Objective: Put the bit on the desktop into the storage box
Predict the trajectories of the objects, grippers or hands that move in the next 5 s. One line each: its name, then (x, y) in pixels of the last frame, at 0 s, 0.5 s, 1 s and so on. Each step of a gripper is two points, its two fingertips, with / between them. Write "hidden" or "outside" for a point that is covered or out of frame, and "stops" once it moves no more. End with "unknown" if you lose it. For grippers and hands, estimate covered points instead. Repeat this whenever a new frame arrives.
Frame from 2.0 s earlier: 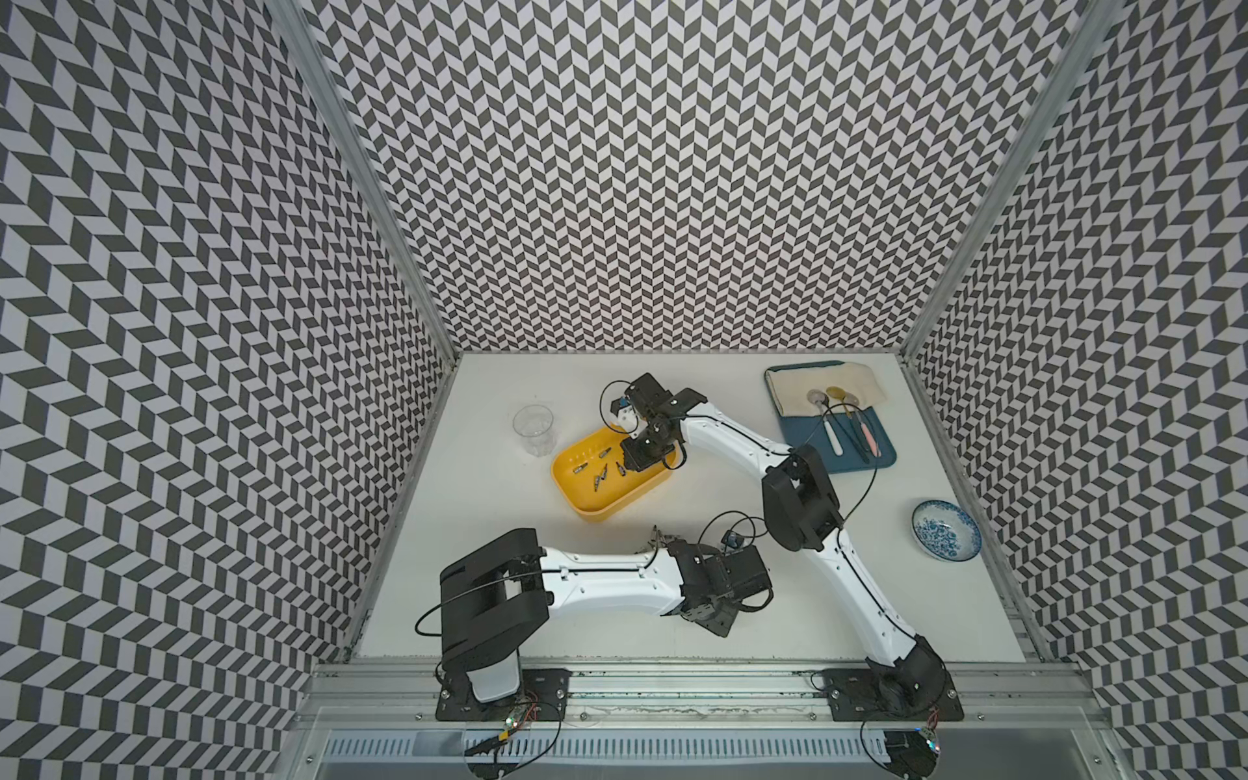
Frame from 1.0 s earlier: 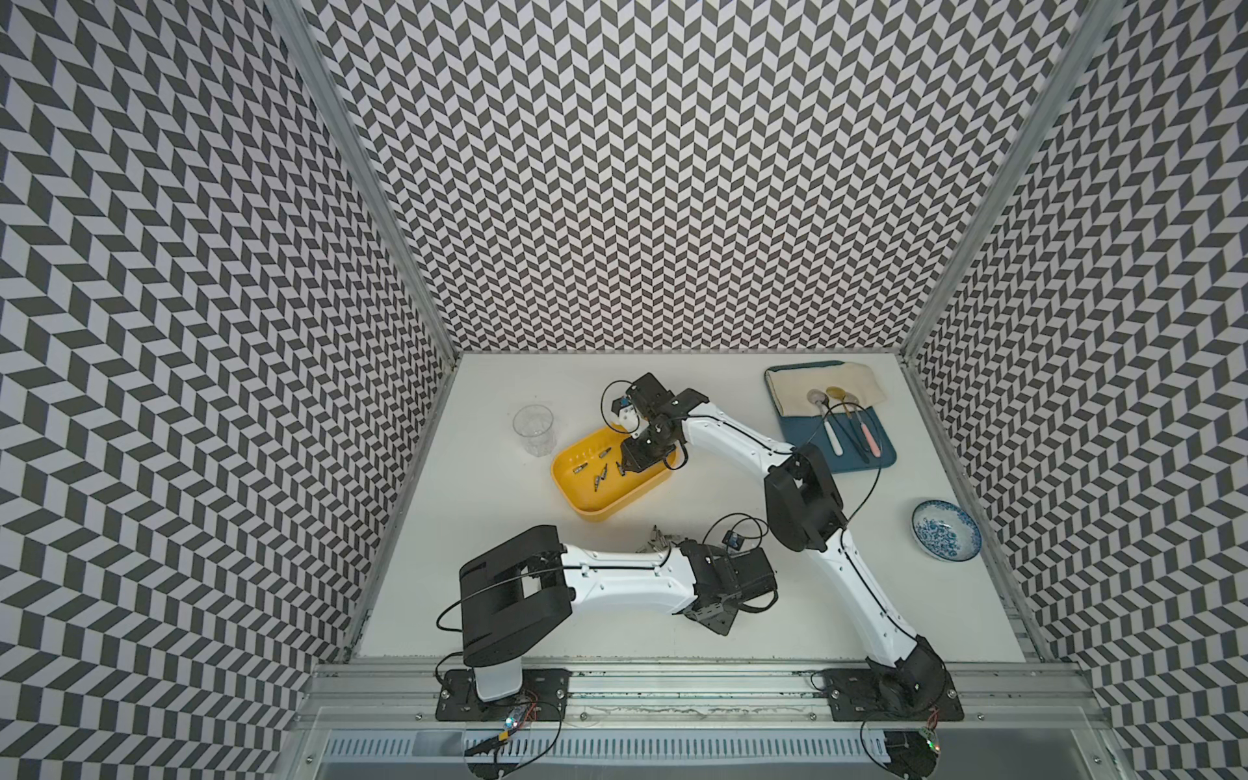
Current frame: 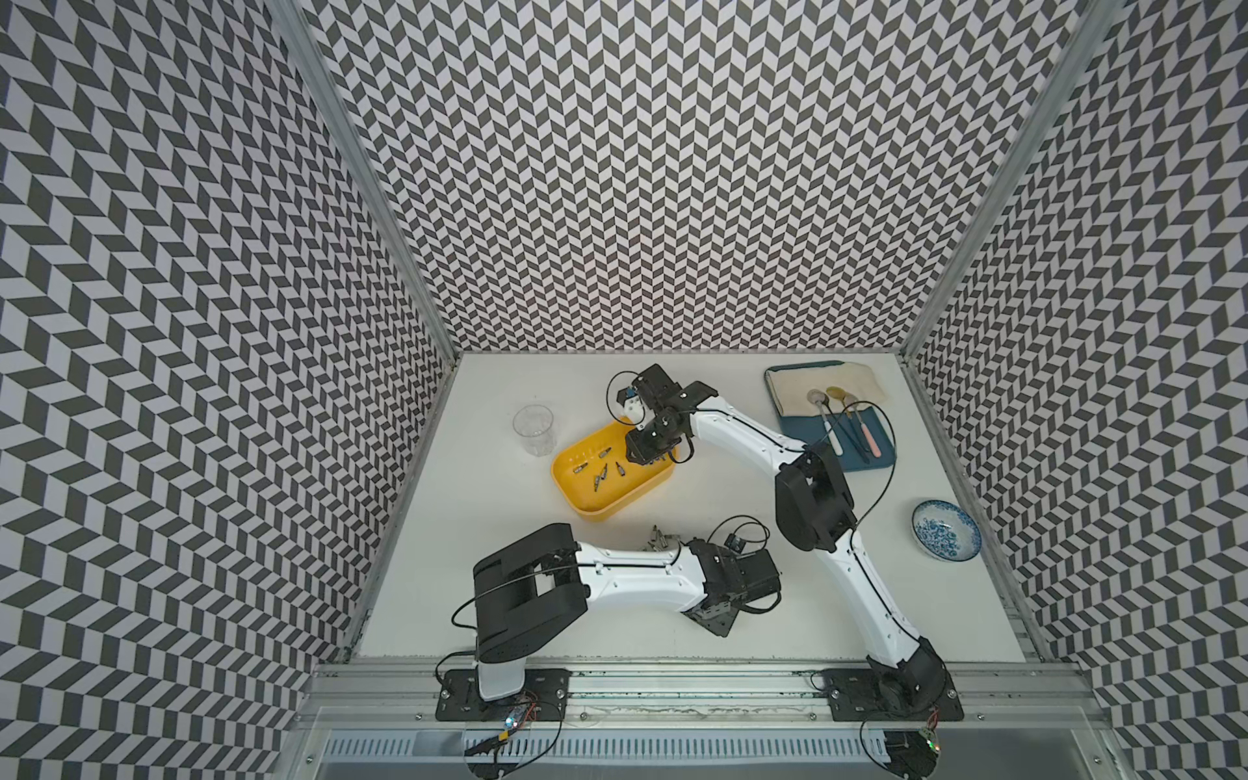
robot's left gripper: (696, 603)/(714, 614) (686, 602)/(705, 613) (676, 601)/(695, 611) (684, 599)/(705, 609) (685, 597)/(705, 607) (690, 595)/(709, 604) (694, 597)/(705, 603) (698, 599)/(701, 601) (686, 532)/(690, 533) (636, 447)/(639, 448) (631, 450)/(633, 450)
robot's right gripper: (629, 457)/(641, 451) (630, 455)/(642, 449) (631, 454)/(643, 447) (632, 451)/(645, 444) (635, 449)/(648, 442) (638, 449)/(651, 443) (639, 446)/(652, 440) (647, 445)/(660, 438) (688, 403)/(703, 399) (711, 449)/(726, 446) (715, 473)/(730, 469)

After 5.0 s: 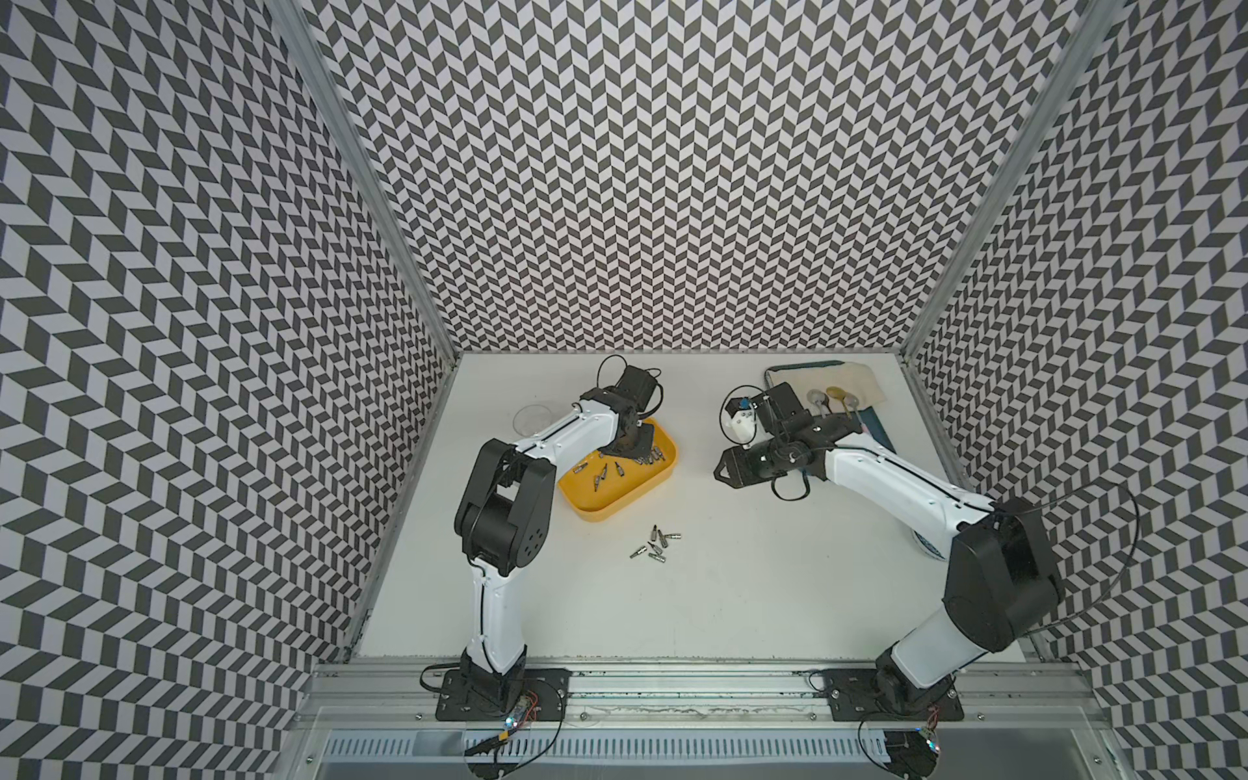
robot's left gripper: (631, 448)/(633, 449) (632, 450)/(635, 451) (634, 449)/(637, 450) (632, 449)/(641, 450) (626, 431)/(641, 431) (600, 437)/(621, 437) (591, 451)/(613, 450) (576, 468)/(599, 466) (575, 475)/(598, 472) stops
robot's right gripper: (715, 476)/(730, 473) (705, 509)/(719, 503) (705, 529)/(718, 522) (697, 538)/(710, 530) (684, 558)/(697, 548) (670, 563)/(682, 553) (690, 516)/(707, 500) (680, 528)/(694, 510) (678, 546)/(691, 526) (671, 546)/(682, 529) (671, 542)/(676, 534)

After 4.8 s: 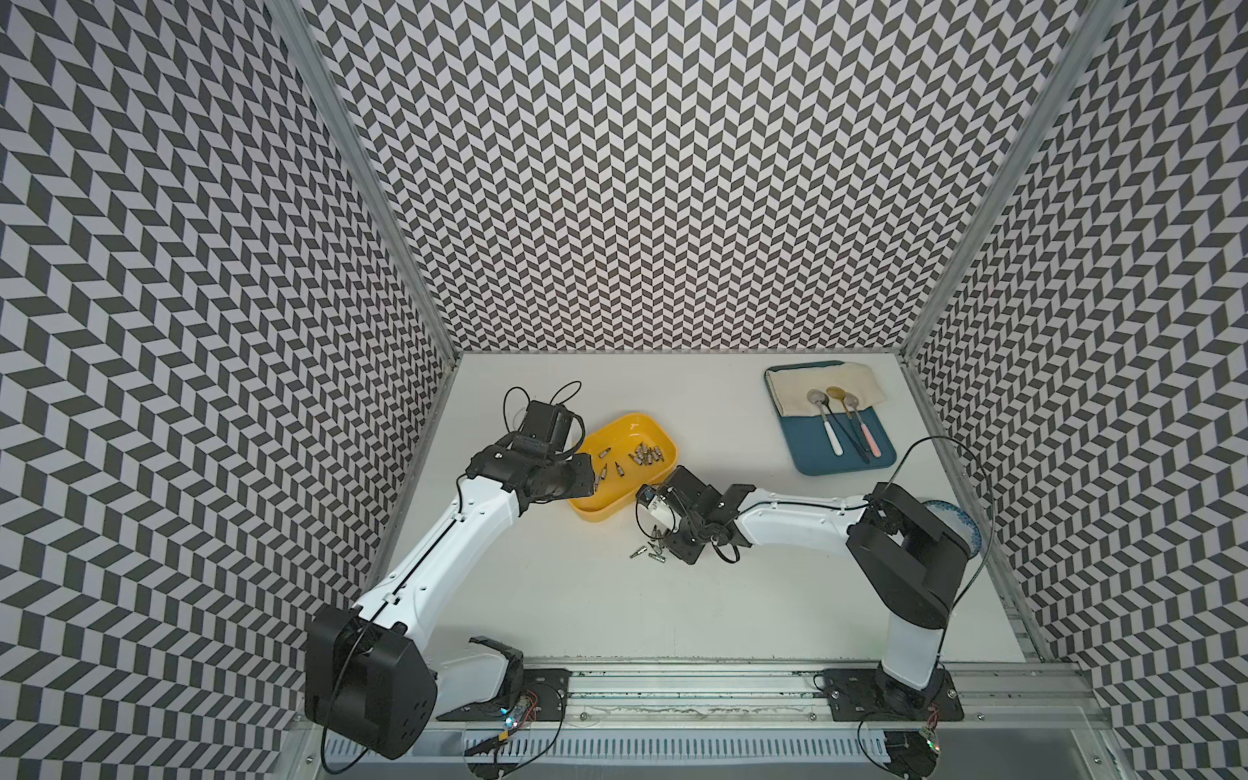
robot's left gripper: (570, 480)/(593, 478) (569, 491)/(593, 488) (568, 504)/(591, 500) (571, 512)/(593, 507) (597, 542)/(620, 539) (617, 554)/(639, 552) (622, 553)/(645, 553) (620, 548)/(641, 549) (620, 551)/(640, 553) (629, 550)/(649, 553) (632, 550)/(647, 552)
robot's right gripper: (670, 544)/(678, 531) (673, 541)/(675, 537) (642, 492)/(645, 489) (618, 452)/(621, 449) (624, 467)/(627, 464) (628, 469)/(631, 467) (629, 467)/(638, 460) (646, 422)/(659, 414) (672, 446)/(686, 438) (683, 437)/(698, 430) (688, 437)/(702, 430)

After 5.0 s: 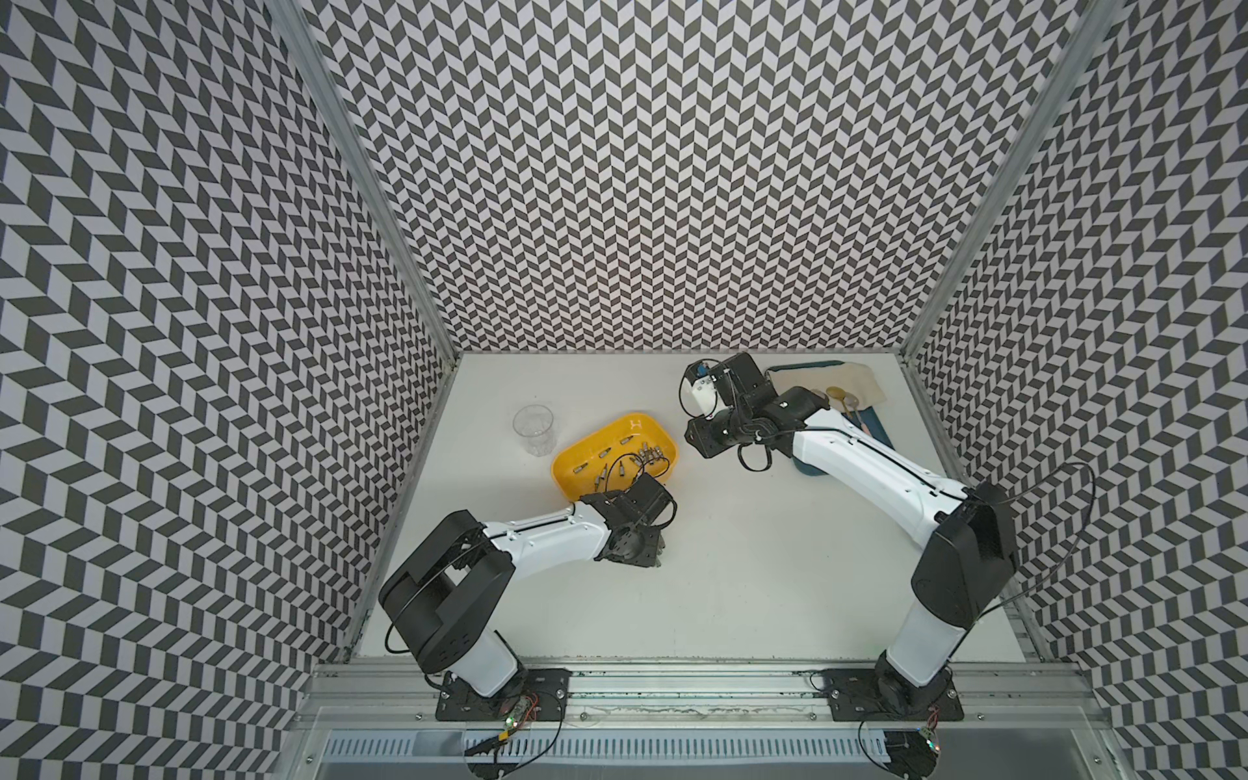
robot's left gripper: (632, 550)/(647, 552) (635, 550)/(645, 552) (642, 551)/(645, 551) (638, 481)/(642, 482) (613, 474)/(617, 474) (616, 465)/(620, 465) (617, 468)/(620, 468) (614, 468)/(623, 468) (607, 446)/(619, 446) (581, 434)/(595, 431) (572, 439)/(586, 436)
robot's right gripper: (688, 437)/(702, 430) (697, 462)/(711, 455) (710, 496)/(724, 489) (709, 506)/(722, 499) (700, 517)/(714, 509) (692, 531)/(705, 522) (687, 547)/(699, 536) (677, 570)/(688, 558) (655, 574)/(667, 561) stops

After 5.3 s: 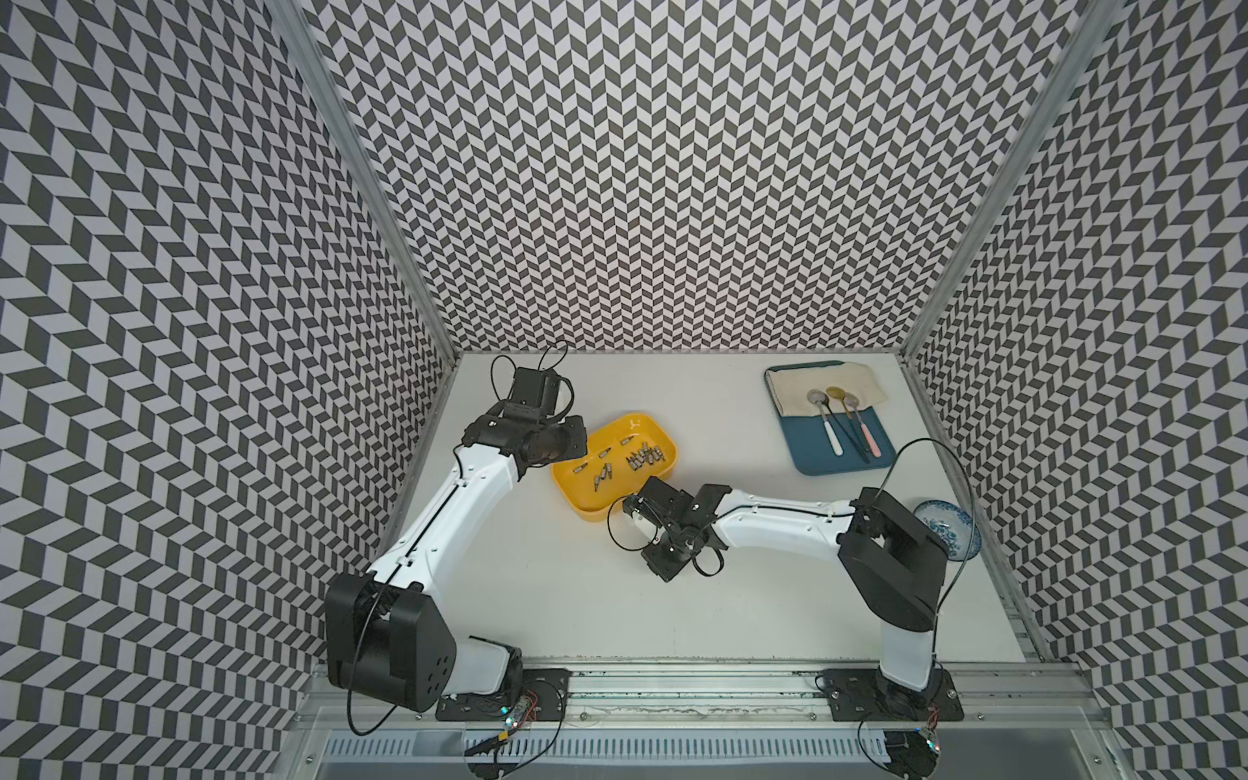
robot's left gripper: (570, 442)/(584, 439) (568, 447)/(583, 444) (563, 451)/(578, 448) (563, 465)/(578, 462) (578, 496)/(593, 492) (584, 511)/(599, 508) (607, 538)/(621, 536) (623, 550)/(637, 548) (632, 554)/(647, 552) (645, 549)/(660, 548) (649, 547)/(664, 547)
robot's right gripper: (652, 570)/(663, 559) (654, 573)/(664, 562) (651, 570)/(661, 560) (654, 564)/(659, 558) (655, 566)/(658, 563) (656, 500)/(660, 498) (632, 449)/(635, 446) (626, 471)/(628, 469) stops

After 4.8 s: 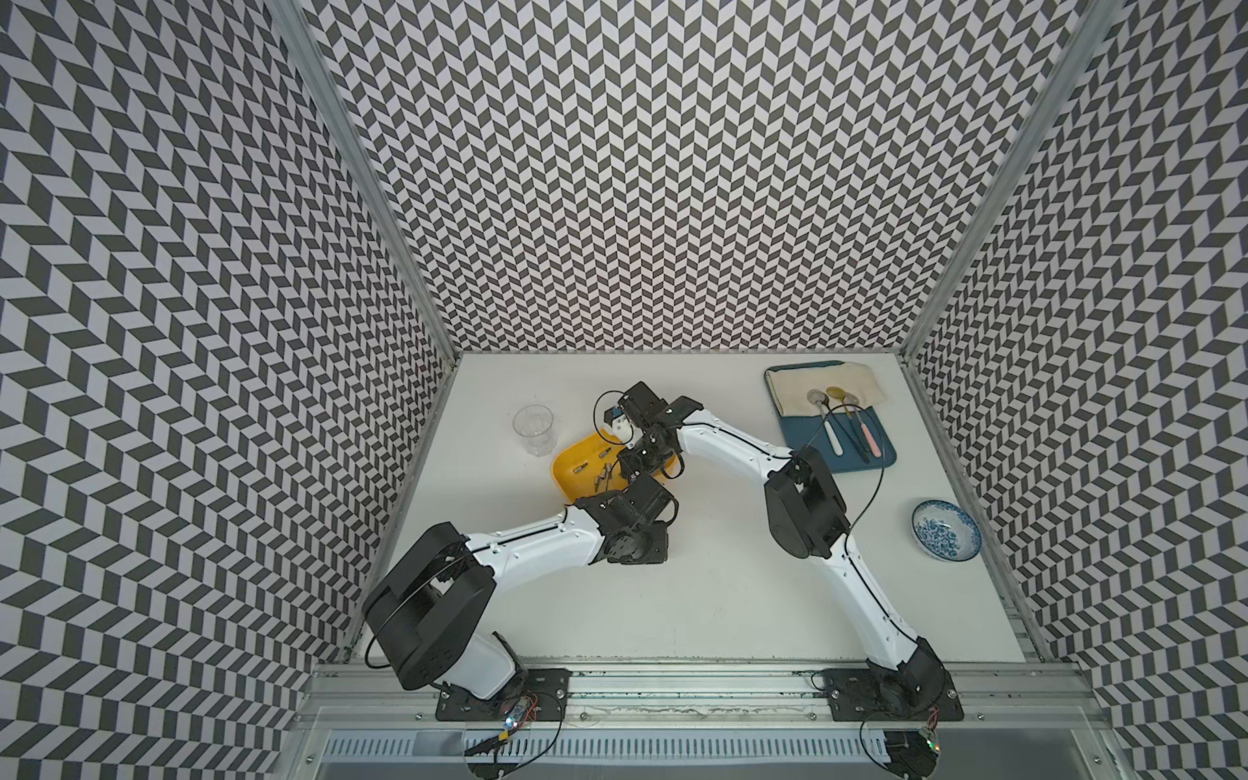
robot's left gripper: (647, 550)/(662, 549) (646, 548)/(662, 548) (644, 548)/(660, 547) (644, 548)/(661, 548) (646, 549)/(657, 549) (645, 550)/(655, 550) (646, 550)/(652, 550) (646, 551)/(650, 551) (645, 528)/(649, 528) (611, 477)/(614, 477) (618, 464)/(621, 464)
robot's right gripper: (623, 475)/(632, 469) (623, 474)/(633, 467) (625, 469)/(635, 462) (629, 469)/(639, 462) (635, 466)/(646, 459) (672, 463)/(685, 456) (694, 487)/(708, 480) (697, 509)/(715, 499) (691, 512)/(709, 502) (688, 520)/(706, 509) (688, 525)/(705, 513)

